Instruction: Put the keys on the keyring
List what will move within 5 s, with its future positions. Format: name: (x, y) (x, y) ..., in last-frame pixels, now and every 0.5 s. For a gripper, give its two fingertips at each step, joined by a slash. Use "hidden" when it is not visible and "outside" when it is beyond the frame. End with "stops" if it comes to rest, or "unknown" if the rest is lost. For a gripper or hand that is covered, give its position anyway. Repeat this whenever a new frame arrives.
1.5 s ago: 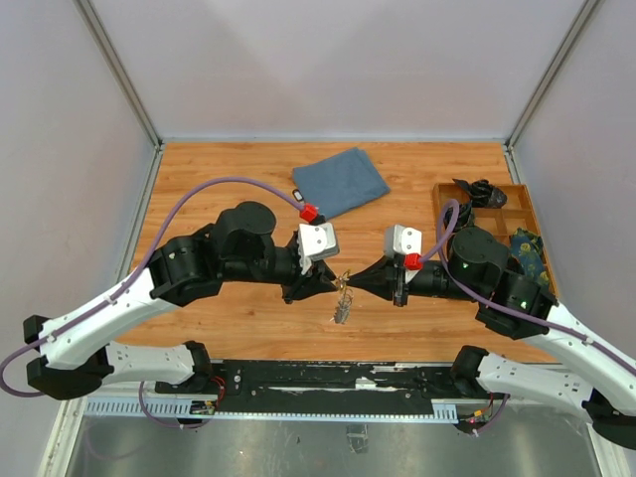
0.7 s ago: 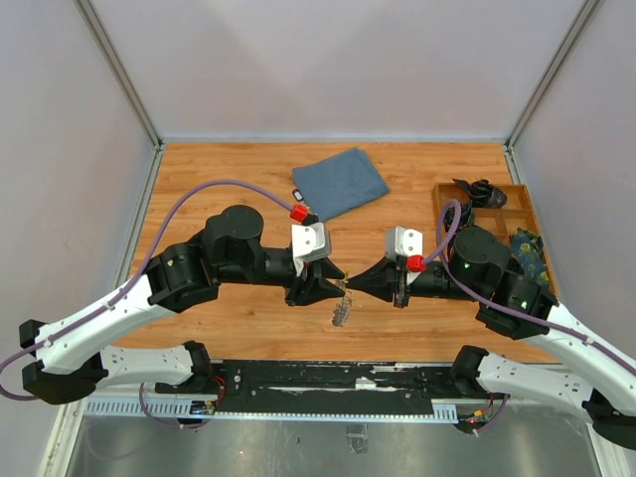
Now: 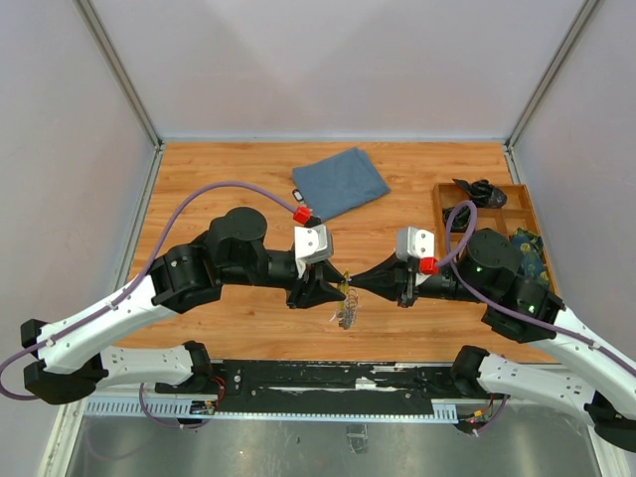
large keyring with keys: (347, 300) (346, 297) (346, 295) (345, 292) (346, 290) (350, 294) (350, 294) (349, 293) (342, 284) (331, 283) (332, 289)
robot's left gripper: (345, 283)/(346, 297) (346, 287)/(347, 291) (345, 282)/(347, 293) (336, 267)/(339, 281) (337, 261)/(340, 276) (347, 267)/(349, 281) (349, 275)/(349, 277) (349, 277)/(349, 277) (340, 268)/(340, 268) (329, 270)/(329, 270) (329, 271)/(329, 271)
robot's right gripper: (350, 279)/(350, 279) (350, 278)/(350, 277) (351, 275)/(351, 274) (350, 275)/(350, 274) (351, 272)/(351, 271) (352, 273)/(353, 272) (354, 273)/(354, 272) (353, 274)/(353, 273) (358, 279)/(361, 266) (345, 279)/(348, 265) (335, 275)/(338, 263)

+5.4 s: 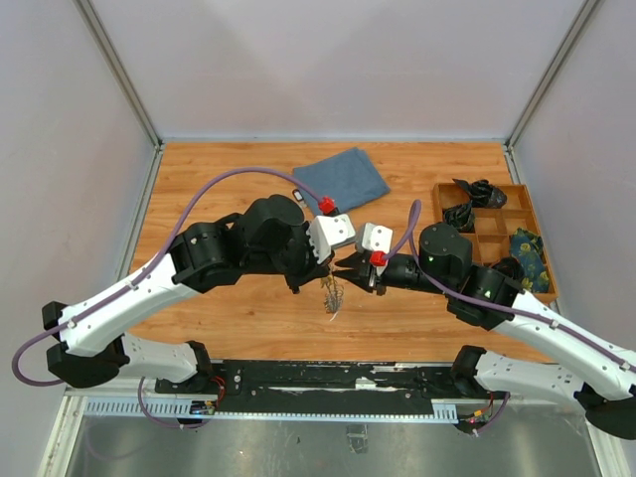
large keyring with keys: (332, 290) (332, 288) (336, 292) (337, 292) (336, 302) (339, 301) (341, 299) (342, 300) (341, 297) stops
robot's left gripper: (329, 274)/(329, 274) (328, 272)/(329, 277) (328, 271)/(331, 280) (328, 266)/(331, 276) (335, 280)/(336, 287) (336, 281)/(337, 289) (336, 283)/(337, 287) (337, 284)/(337, 284) (331, 272)/(333, 281) (329, 268)/(332, 281) (333, 274)/(334, 283)
robot's right gripper: (333, 272)/(334, 265) (333, 272)/(333, 271) (339, 272)/(339, 272) (341, 275)/(341, 275) stops

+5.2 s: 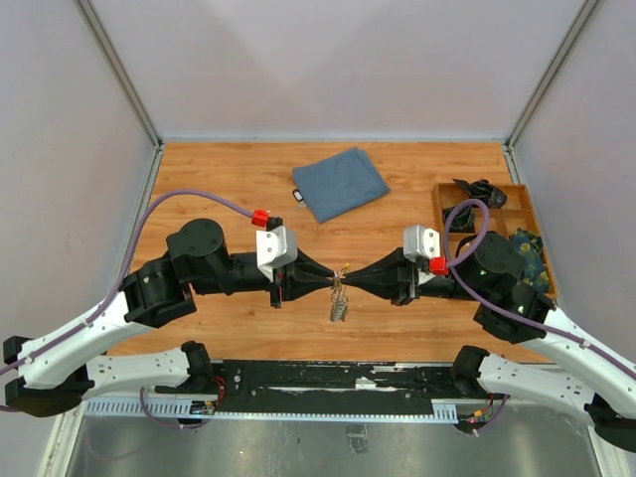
robot's left gripper: (334, 276)/(335, 282) (335, 279)/(335, 279) (335, 278)/(335, 278) (334, 273)/(335, 277) (325, 258)/(327, 269) (335, 266)/(336, 277) (342, 268)/(343, 279) (346, 276)/(346, 276) (343, 273)/(343, 273) (338, 278)/(338, 278) (335, 281)/(335, 281)
robot's right gripper: (342, 277)/(342, 277) (342, 277)/(342, 276) (344, 273)/(344, 273) (344, 271)/(344, 270) (348, 273)/(348, 272) (349, 276)/(349, 275) (349, 276)/(349, 276) (349, 276)/(349, 275) (355, 281)/(356, 268) (344, 283)/(346, 271) (338, 281)/(339, 273)

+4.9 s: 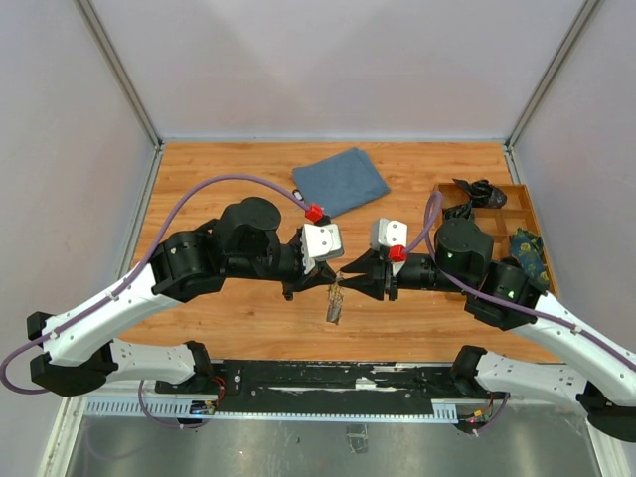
large keyring with keys: (335, 298) (336, 296) (340, 295) (343, 295) (346, 295) (350, 295) (360, 291) (360, 308) (333, 303) (325, 301) (325, 301)
robot's left gripper: (335, 281)/(335, 281) (335, 280)/(336, 282) (333, 275)/(334, 285) (338, 281)/(339, 291) (341, 283)/(341, 291) (335, 276)/(336, 286) (320, 240)/(328, 249) (281, 219)/(293, 224) (263, 222)/(275, 226) (246, 224)/(264, 225) (213, 226)/(247, 226)
robot's right gripper: (339, 282)/(340, 271) (338, 279)/(338, 278) (341, 280)/(341, 280) (344, 281)/(344, 281) (346, 280)/(346, 280) (354, 275)/(354, 274) (362, 272)/(362, 271) (355, 293)/(356, 292) (305, 282)/(308, 275) (346, 257)/(374, 232) (435, 245)/(476, 235)

